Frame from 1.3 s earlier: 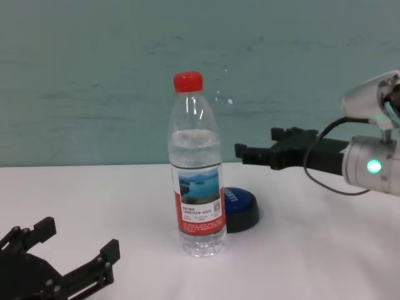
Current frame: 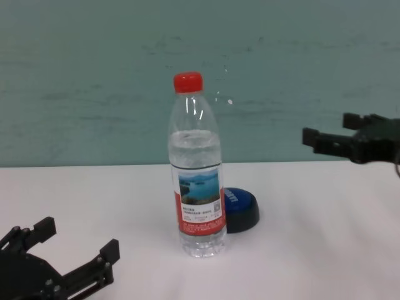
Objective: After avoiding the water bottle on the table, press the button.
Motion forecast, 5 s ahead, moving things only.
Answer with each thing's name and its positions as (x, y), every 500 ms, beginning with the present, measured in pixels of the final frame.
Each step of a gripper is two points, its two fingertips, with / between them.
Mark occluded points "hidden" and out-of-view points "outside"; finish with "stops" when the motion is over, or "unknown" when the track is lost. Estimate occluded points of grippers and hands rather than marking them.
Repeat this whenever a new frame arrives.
robot's right gripper: (301, 130)/(339, 118) (318, 135)/(357, 124) (317, 155)/(360, 146) (300, 187)/(344, 176) (290, 206)/(331, 190) (292, 207)/(332, 190) (297, 214)/(338, 196) (300, 223)/(340, 204) (301, 215)/(341, 199) (316, 209)/(357, 198) (318, 211)/(360, 201)

